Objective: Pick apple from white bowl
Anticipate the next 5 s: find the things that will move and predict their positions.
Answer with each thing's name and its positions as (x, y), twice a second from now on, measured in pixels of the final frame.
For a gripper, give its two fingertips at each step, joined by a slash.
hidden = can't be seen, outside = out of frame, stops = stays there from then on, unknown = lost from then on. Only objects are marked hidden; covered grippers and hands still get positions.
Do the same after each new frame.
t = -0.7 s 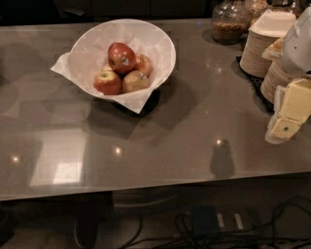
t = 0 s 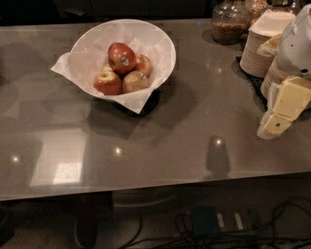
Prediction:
robot gripper with cream fingers: (264, 137)/(260, 133) (234, 119)/(230, 115) (204, 102)/(200, 98) (179, 89)/(176, 85) (155, 76)/(151, 73) (135, 67)/(132, 64) (126, 65)/(123, 62) (117, 65)/(114, 60) (110, 64)/(112, 56) (107, 62)/(117, 49) (107, 63)/(122, 46)

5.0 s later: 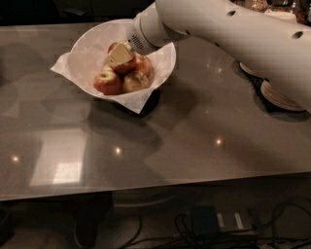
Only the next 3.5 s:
robot gripper with cream fingers: (107, 63)/(122, 46) (107, 66)/(122, 47) (108, 68)/(123, 48) (108, 69)/(123, 49) (106, 70)/(121, 51) (104, 70)/(119, 52) (105, 69)/(120, 51) (107, 68)/(121, 50)

